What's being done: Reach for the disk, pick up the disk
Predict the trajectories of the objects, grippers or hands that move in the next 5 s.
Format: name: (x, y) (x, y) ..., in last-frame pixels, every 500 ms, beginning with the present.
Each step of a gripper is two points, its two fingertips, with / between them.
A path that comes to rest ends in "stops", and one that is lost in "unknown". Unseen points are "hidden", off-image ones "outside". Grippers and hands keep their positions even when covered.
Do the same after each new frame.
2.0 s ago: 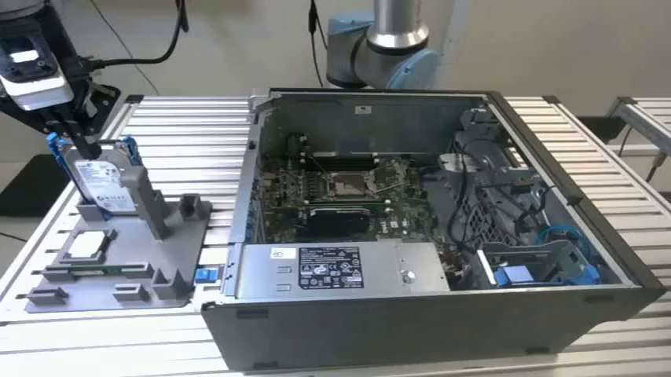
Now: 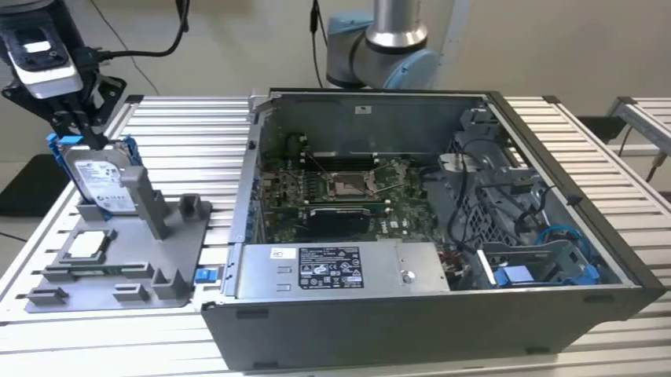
gripper: (101, 148)/(101, 148) (105, 139)/(105, 139) (97, 134)/(97, 134) (82, 133)/(82, 133) (75, 130)/(75, 130) (73, 131)/(73, 131) stops

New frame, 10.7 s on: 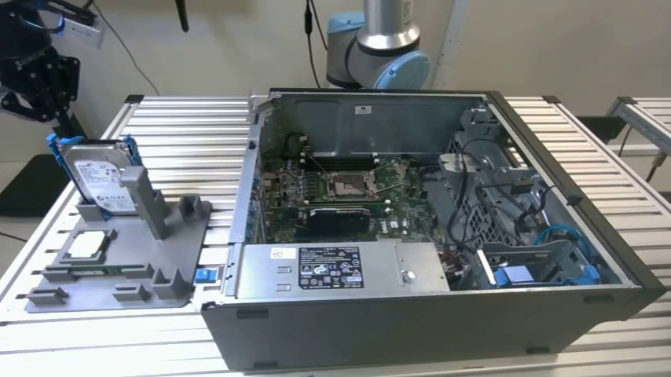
gripper: (70, 138)/(70, 138) (71, 137)/(71, 137) (75, 129)/(62, 140) (86, 112)/(46, 148) (88, 116)/(51, 151) (90, 120)/(57, 156) (92, 125)/(61, 161) (95, 129)/(65, 165) (97, 134)/(69, 170) (99, 139)/(71, 175) (100, 144)/(73, 181)

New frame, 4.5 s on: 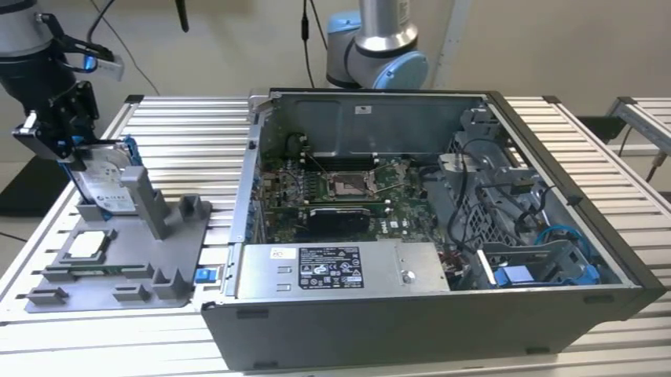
gripper: (99, 139)/(71, 175) (100, 144)/(73, 181) (102, 148)/(76, 185) (104, 149)/(79, 187) (105, 150)/(80, 188) stops

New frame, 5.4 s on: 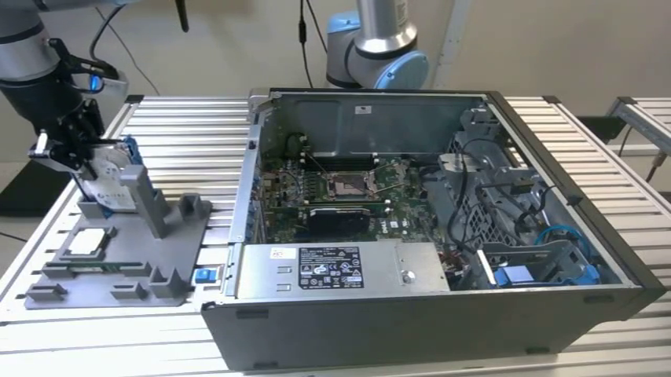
hard disk in blue caddy: (108, 177) (108, 176) (108, 176) (108, 176) (107, 174) (107, 172) (106, 170) (105, 167) (103, 162) (101, 157) (99, 152)
gripper: (105, 150)/(81, 188) (97, 173)/(97, 173) (97, 173)/(97, 173) (97, 173)/(97, 173) (94, 169)/(94, 169) (94, 168)/(94, 168) (94, 166)/(94, 166) (91, 162)/(91, 162) (87, 156)/(87, 156) (82, 151)/(82, 151) (77, 144)/(77, 144)

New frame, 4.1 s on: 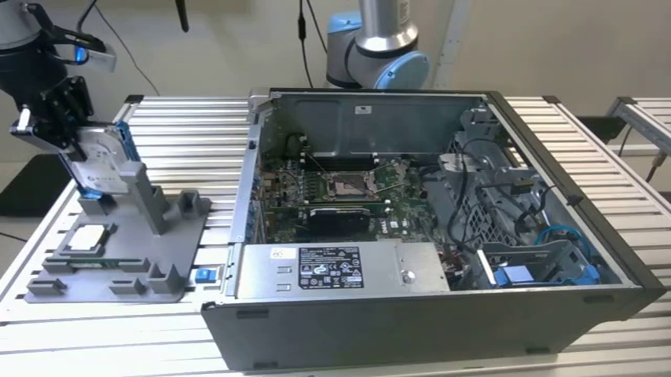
hard disk in blue caddy: (103, 161) (101, 156) (98, 151) (96, 146) (93, 140) (89, 132) (84, 123) (79, 113) (77, 109) (74, 104) (72, 100)
gripper: (86, 155)/(86, 155) (81, 150)/(81, 150) (76, 142)/(76, 142) (74, 139)/(74, 139) (76, 136)/(76, 136) (72, 127)/(72, 127) (66, 117)/(66, 117) (61, 108)/(61, 108) (56, 100)/(56, 100) stops

